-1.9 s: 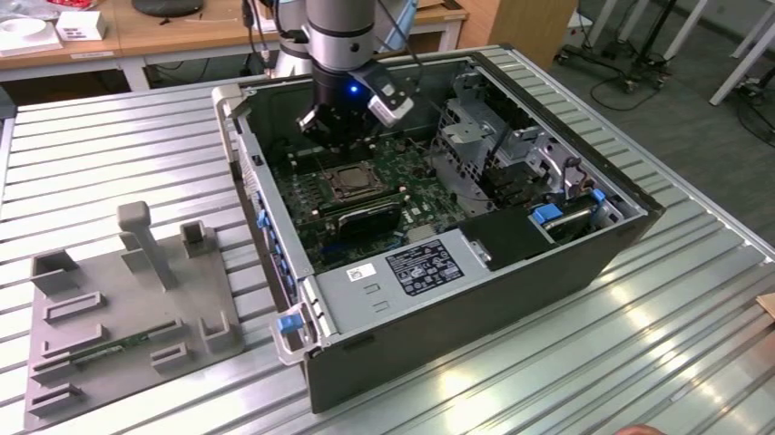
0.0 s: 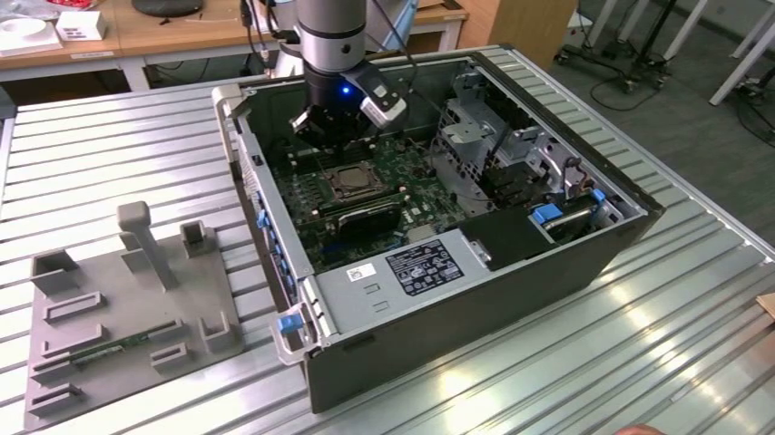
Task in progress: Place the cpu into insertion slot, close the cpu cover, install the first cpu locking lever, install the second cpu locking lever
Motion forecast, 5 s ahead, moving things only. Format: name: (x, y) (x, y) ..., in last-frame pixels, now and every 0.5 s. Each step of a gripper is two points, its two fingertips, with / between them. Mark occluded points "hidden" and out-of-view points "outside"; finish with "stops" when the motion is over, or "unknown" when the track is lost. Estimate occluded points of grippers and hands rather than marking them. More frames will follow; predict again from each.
gripper: (339, 160)/(339, 160) (338, 160)/(338, 160) (337, 160)/(337, 160) (336, 160)/(336, 160) (335, 161)/(335, 161) (334, 161)/(334, 161) (331, 162)/(330, 162) (328, 163)/(327, 163) (325, 163)/(325, 163) stops

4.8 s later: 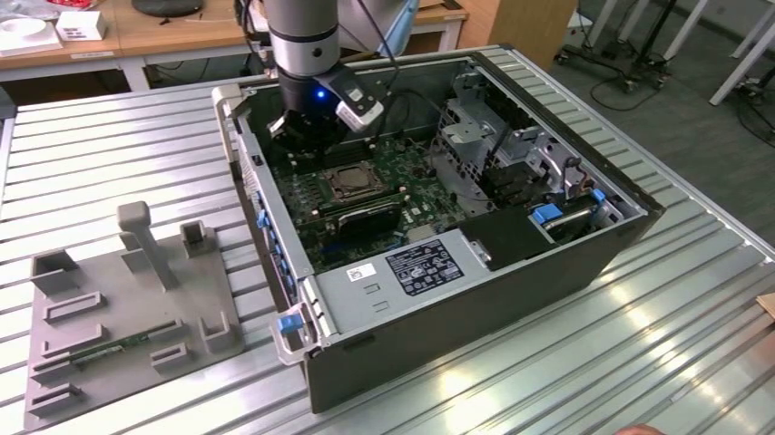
gripper: (322, 164)/(322, 164) (321, 164)/(320, 164) (318, 165)/(318, 165) (316, 165)/(315, 165) (312, 165)/(312, 165) (311, 163)/(311, 163) (309, 162)/(309, 162) (307, 161)/(307, 161) stops

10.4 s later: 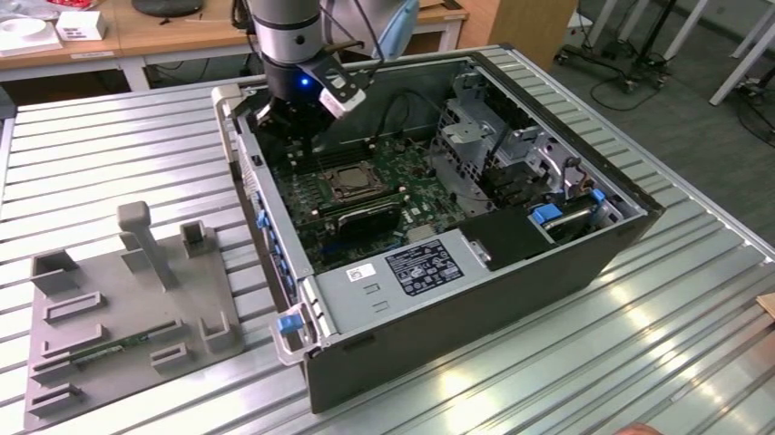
metal cpu locking lever: (315, 155) (319, 153) (321, 152) (323, 152) (324, 152) (325, 151) (328, 152) (333, 153) (338, 154) stops
gripper: (308, 152)/(308, 152) (314, 151)/(313, 151) (318, 150)/(318, 150) (319, 149)/(319, 149) (318, 146)/(317, 146) (317, 144)/(317, 144) (320, 144)/(320, 144) (323, 143)/(323, 143) (324, 143)/(324, 143) (326, 144)/(326, 144) (331, 144)/(331, 144)

